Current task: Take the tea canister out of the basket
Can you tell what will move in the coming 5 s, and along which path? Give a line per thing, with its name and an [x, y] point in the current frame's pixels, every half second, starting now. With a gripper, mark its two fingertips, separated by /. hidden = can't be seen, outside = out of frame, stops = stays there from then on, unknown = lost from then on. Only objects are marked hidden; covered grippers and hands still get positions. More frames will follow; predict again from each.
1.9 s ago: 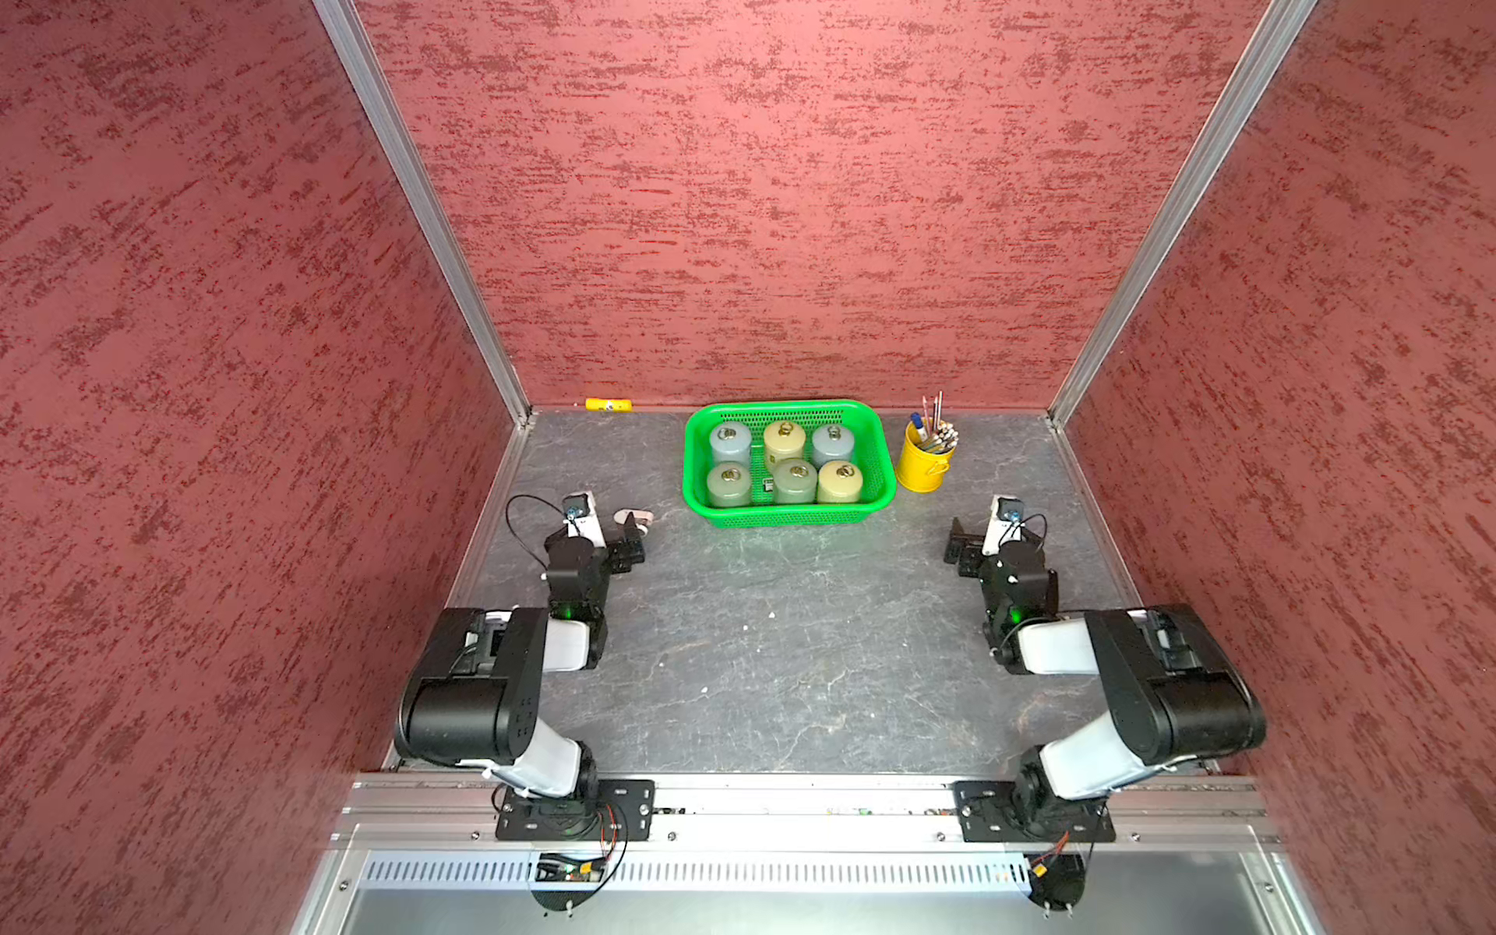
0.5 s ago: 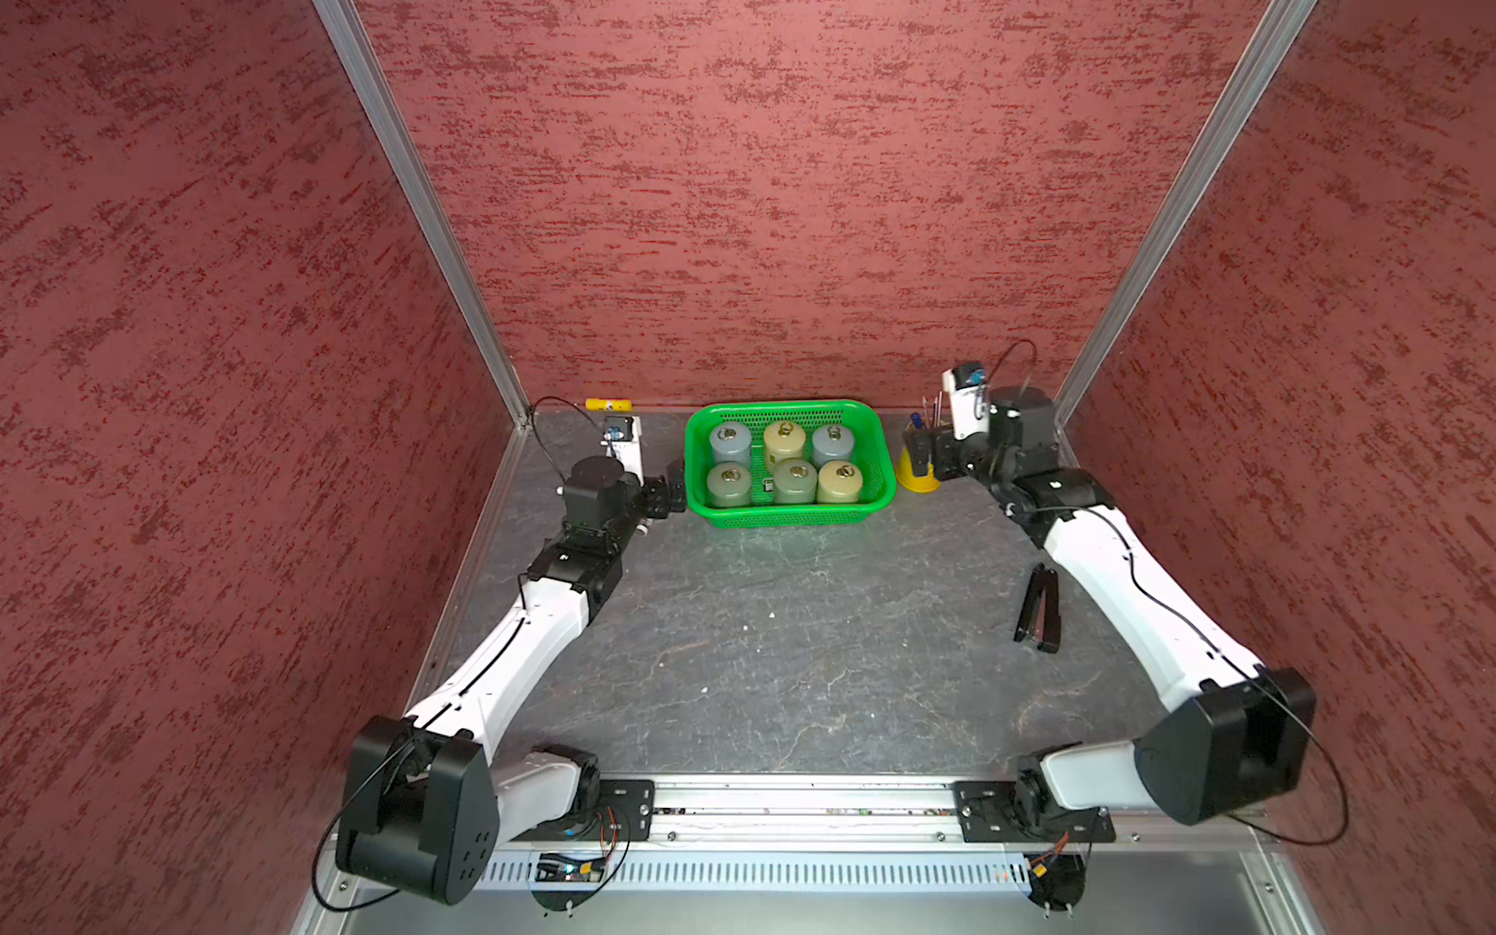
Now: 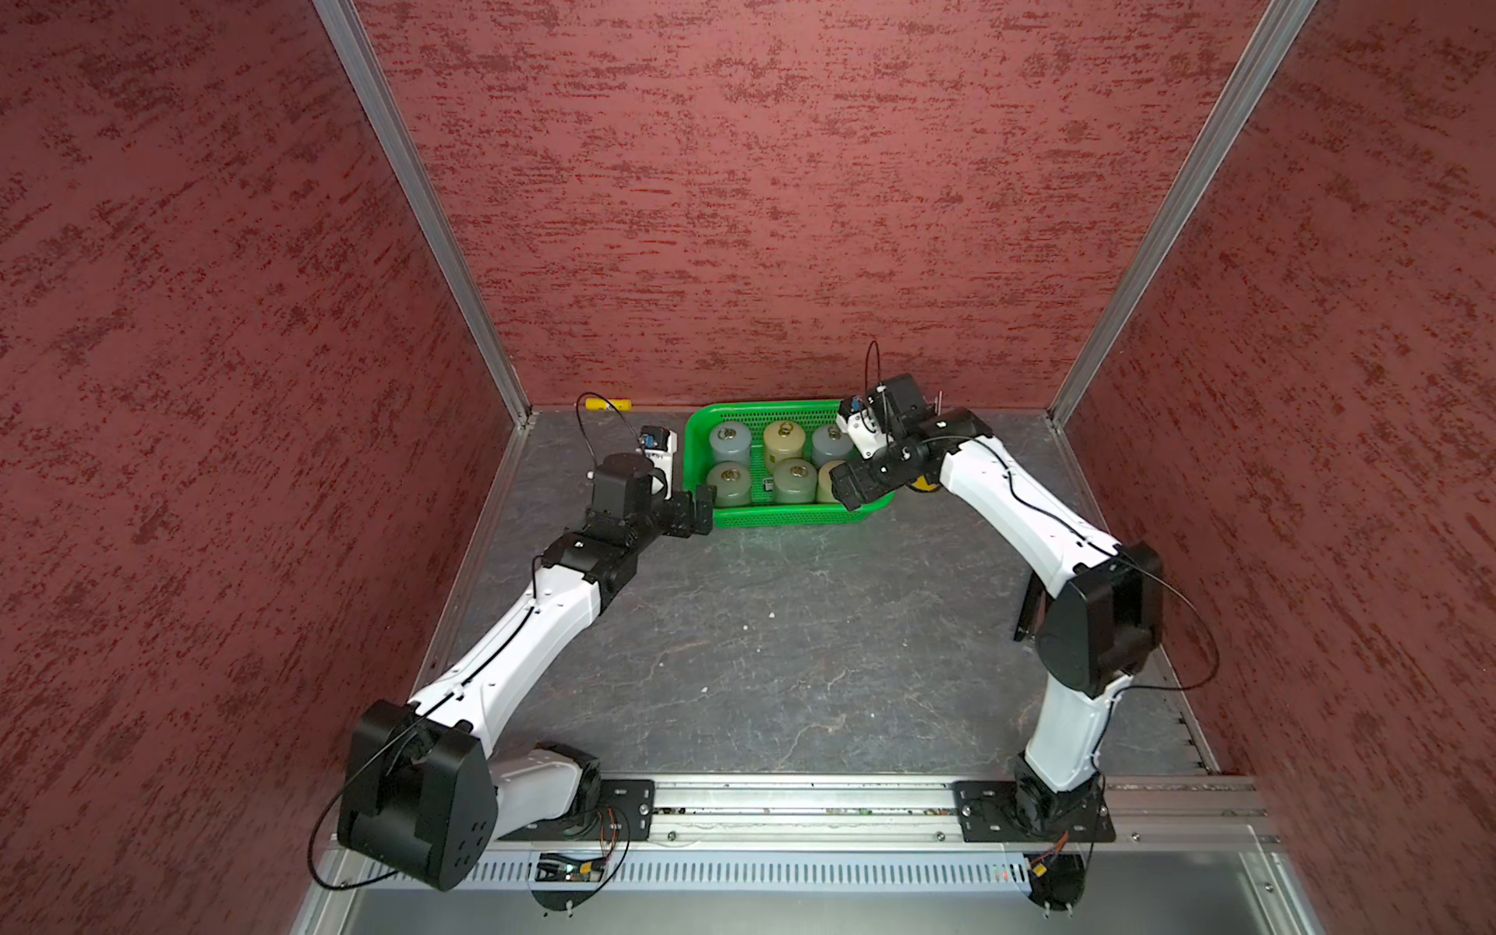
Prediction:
beige tea canister: [839, 486] [839, 486] [839, 486] [839, 486] [839, 486] [839, 486] [839, 486] [840, 484] [843, 459] [794, 504] [741, 552]
robot's left gripper: [658, 483]/[714, 491] [664, 493]/[720, 500] [665, 495]/[721, 502] [666, 496]/[721, 504] [666, 498]/[721, 506] [665, 503]/[720, 511] [664, 505]/[719, 512] [666, 507]/[722, 516] [668, 508]/[724, 517] [652, 508]/[709, 509] [593, 510]/[651, 496]
robot's right gripper: [837, 493]/[884, 469] [822, 487]/[866, 465] [831, 486]/[874, 465] [828, 488]/[870, 467] [827, 491]/[868, 471] [825, 492]/[864, 473] [826, 490]/[861, 473] [828, 488]/[863, 472] [833, 451]/[873, 431] [797, 515]/[832, 484] [731, 558]/[764, 525]

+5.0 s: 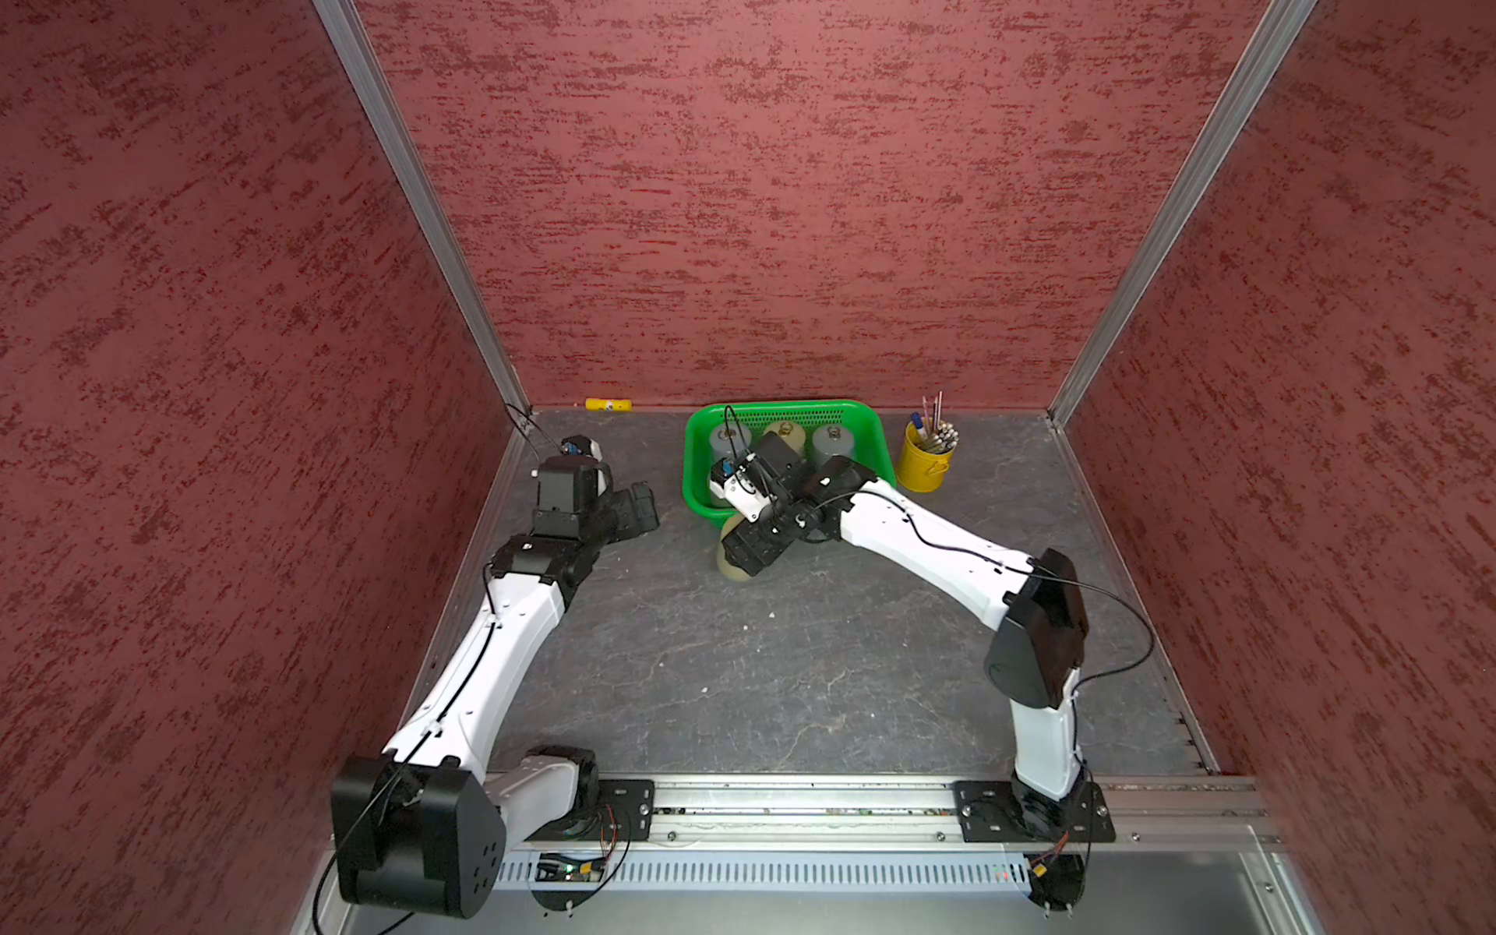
robot's left gripper: [593, 510]/[651, 496] [587, 512]/[645, 497] [589, 515]/[646, 500] [589, 516]/[647, 501] [589, 516]/[647, 501] [591, 516]/[648, 501] [651, 505]/[708, 503] [671, 502]/[727, 504] stops
robot's right gripper: [731, 558]/[764, 525] [715, 573]/[748, 542] [712, 580]/[744, 548] [712, 582]/[745, 550] [705, 582]/[744, 544] [699, 557]/[740, 520] [750, 485]/[797, 458] [781, 478]/[827, 456] [778, 482]/[822, 461] stops

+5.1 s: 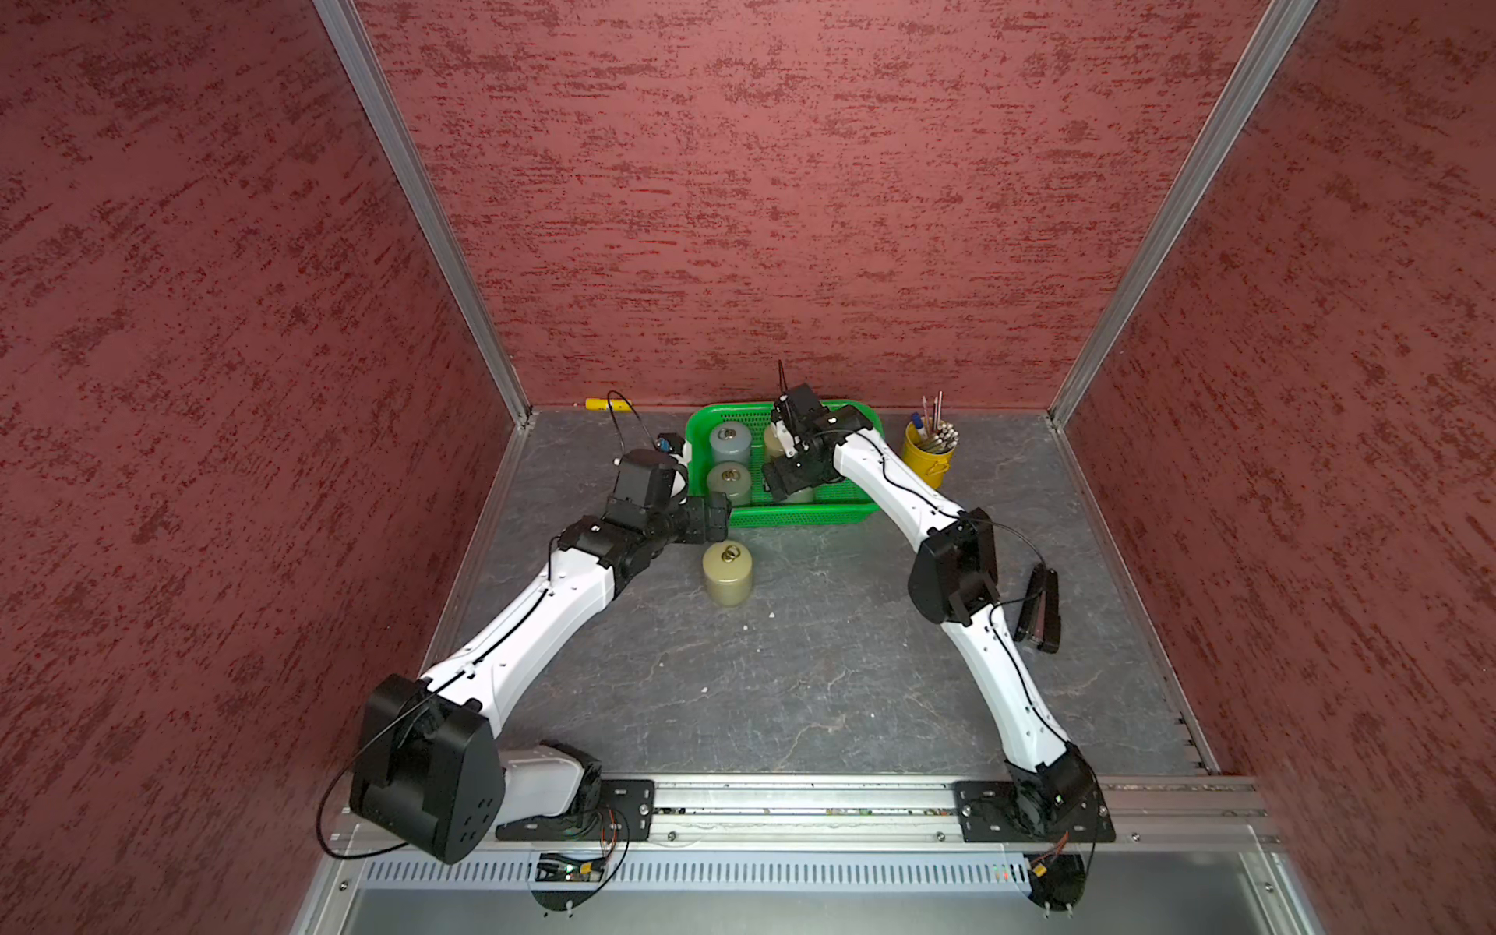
grey-green tea canister: [792, 484] [792, 484] [793, 488] [796, 498] [800, 533] [802, 561] stops
robot's left gripper: [674, 504]/[729, 507] [673, 504]/[729, 506] [673, 504]/[729, 506] [673, 504]/[728, 505] [665, 503]/[720, 500] [665, 503]/[720, 500] [665, 504]/[720, 502] [665, 504]/[720, 502] [665, 504]/[720, 502] [660, 489]/[715, 487] [677, 466]/[730, 470]
robot's right gripper: [776, 488]/[818, 471] [779, 488]/[816, 473] [778, 481]/[817, 464] [773, 476]/[815, 451] [784, 542]/[822, 514] [782, 566]/[820, 540] [784, 576]/[822, 551] [785, 579]/[823, 554] [784, 582]/[822, 557] [778, 579]/[822, 551] [784, 531]/[835, 506]

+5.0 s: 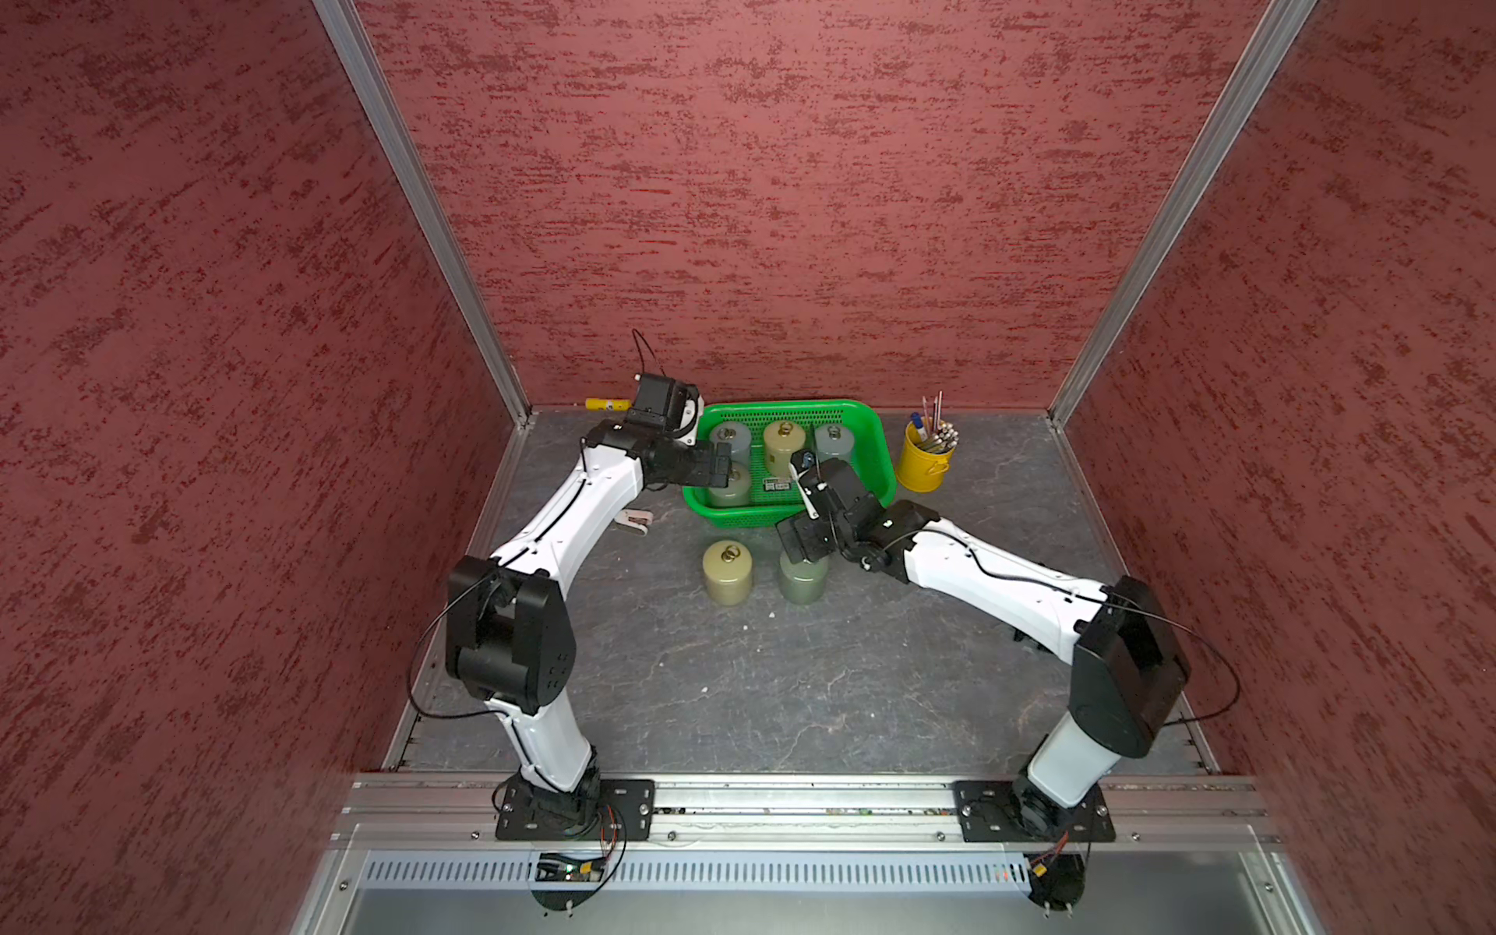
grey-green tea canister: [729, 486] [729, 486] [729, 486] [729, 486] [729, 486] [733, 485] [753, 480] [793, 476] [844, 513] [875, 558] [879, 565]
robot's left gripper: [677, 466]/[730, 470] [698, 470]/[749, 475] [701, 477]/[751, 483] [706, 481]/[756, 488] [708, 483]/[754, 490] [712, 483]/[753, 489] [727, 478]/[769, 487] [770, 456]/[814, 471] [830, 493]/[872, 516] [858, 538]/[900, 564] [868, 540]/[909, 567]
robot's right gripper: [784, 531]/[835, 505] [794, 509]/[850, 488] [799, 515]/[854, 494] [799, 516]/[854, 495] [797, 519]/[851, 497] [796, 520]/[850, 499] [813, 501]/[869, 483] [861, 472]/[922, 463] [902, 470]/[964, 472] [928, 466]/[988, 475] [931, 470]/[990, 481]

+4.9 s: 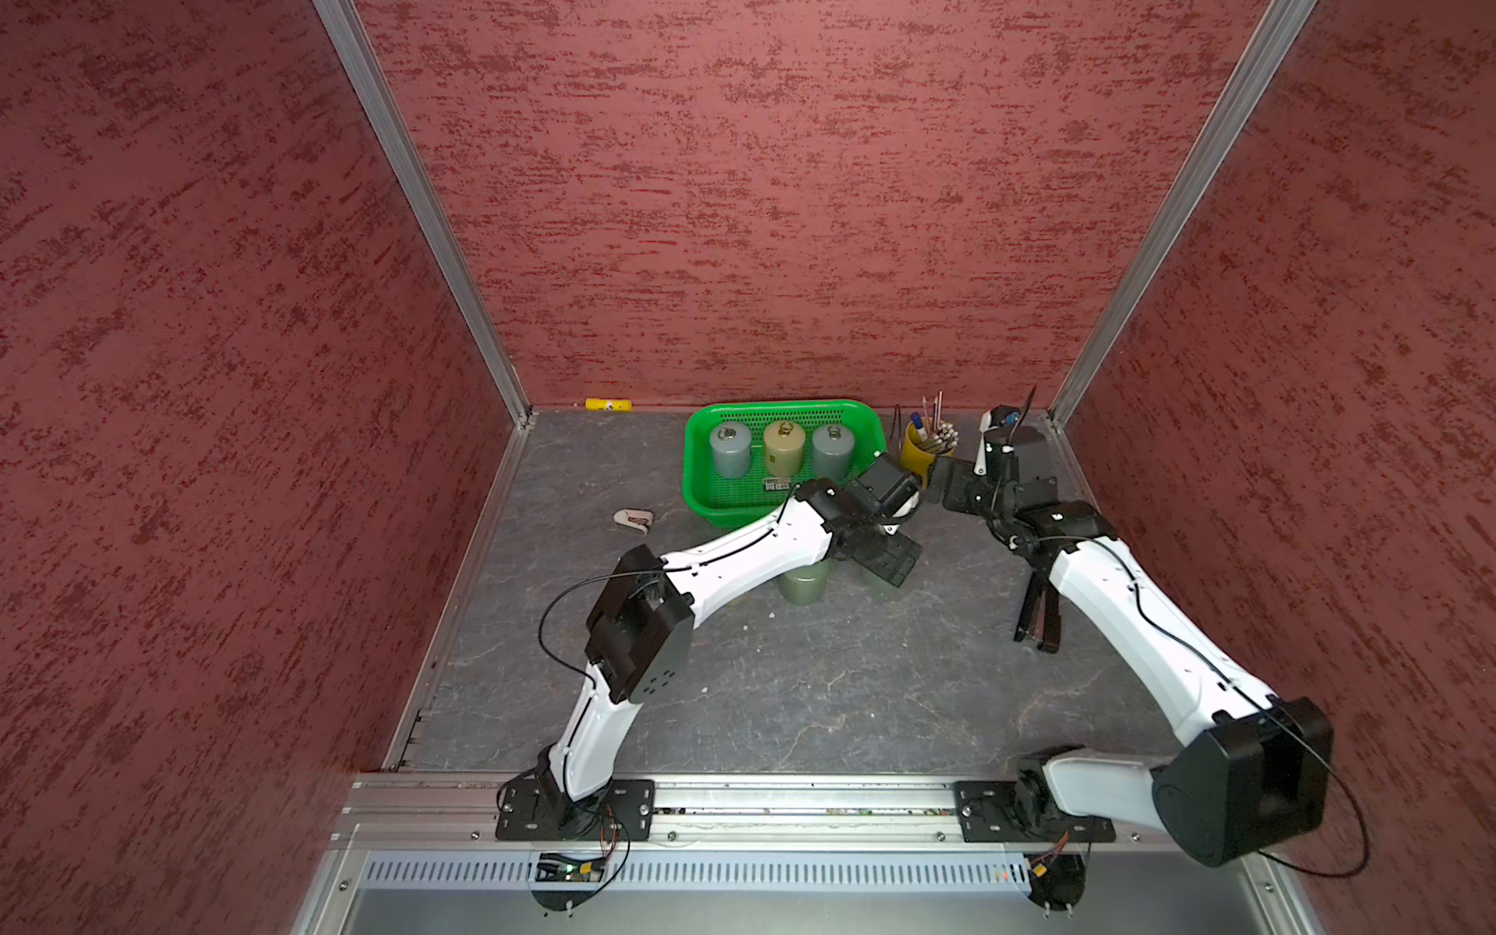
robot's left gripper: [866, 539]/[908, 566] [867, 552]/[907, 579] [865, 555]/[904, 582] [864, 554]/[903, 581] [866, 544]/[913, 576] [861, 530]/[911, 556] [765, 460]/[818, 466] [683, 492]/[737, 488] [660, 503]/[714, 497] stops
robot's right gripper: [931, 470]/[990, 480] [930, 473]/[989, 484] [932, 472]/[991, 483] [929, 475]/[987, 485] [928, 476]/[986, 486] [924, 460]/[983, 469] [870, 441]/[923, 445] [820, 431]/[870, 431] [816, 435]/[866, 433] stops

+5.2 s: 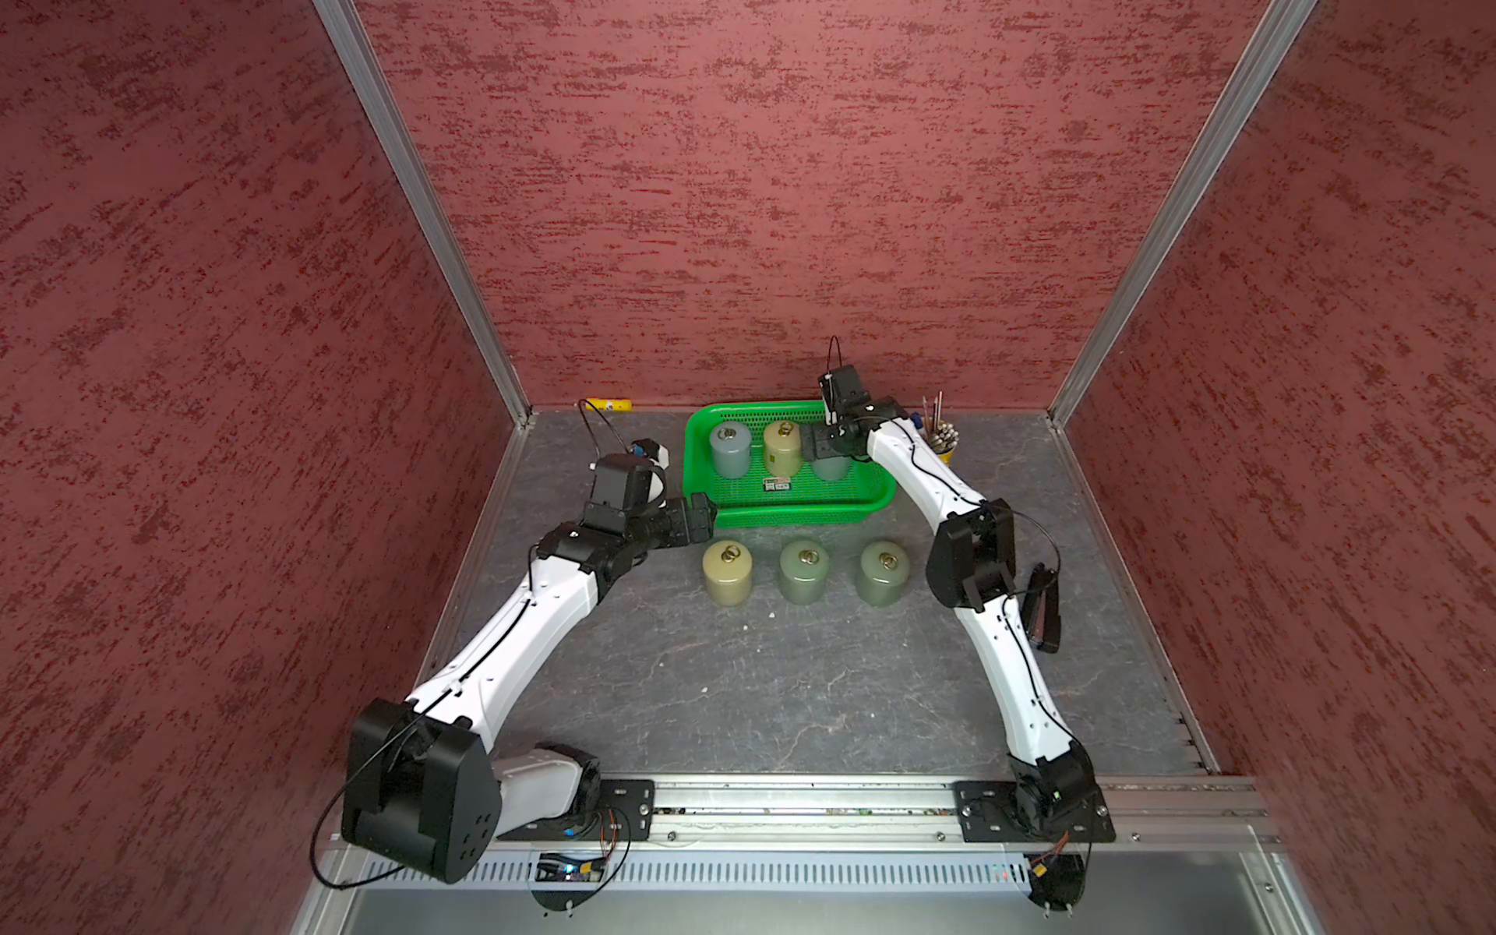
blue-grey tea canister: [832, 451] [832, 453] [834, 461] [835, 465] [803, 504] [747, 595] [741, 621] [738, 626] stops
robot's right gripper: [811, 446]/[857, 439] [816, 444]/[855, 438] [817, 454]/[856, 448] [821, 454]/[863, 446] [787, 486]/[826, 463] [739, 600]/[765, 560] [723, 641]/[752, 601] [719, 655]/[748, 614] [717, 654]/[746, 613] [704, 656]/[738, 606] [698, 605]/[738, 554]

